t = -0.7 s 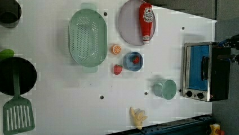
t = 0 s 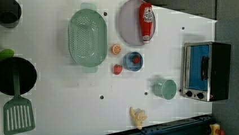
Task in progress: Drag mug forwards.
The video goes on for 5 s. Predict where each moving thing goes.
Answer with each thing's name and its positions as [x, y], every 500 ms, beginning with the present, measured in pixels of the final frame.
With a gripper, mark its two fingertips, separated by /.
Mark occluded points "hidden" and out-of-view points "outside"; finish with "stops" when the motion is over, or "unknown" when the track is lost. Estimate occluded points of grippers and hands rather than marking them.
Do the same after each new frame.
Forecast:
green mug: [165, 89] [165, 89] [165, 89] [165, 89] [165, 87] [163, 83] [164, 75] [166, 65] [168, 55] [168, 44] [168, 37]
black robot gripper: outside outside [175, 75]/[180, 91] [169, 76]/[172, 90] [165, 76]/[167, 86] [163, 72]/[165, 78] [164, 64]/[165, 67] [166, 54]/[166, 57] [167, 44]/[168, 47] [165, 32]/[168, 36] [165, 25]/[167, 29]

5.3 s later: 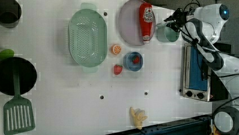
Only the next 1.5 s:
black robot gripper: [164, 21]/[166, 25] [166, 15]/[166, 28] [185, 12]/[188, 29] outside

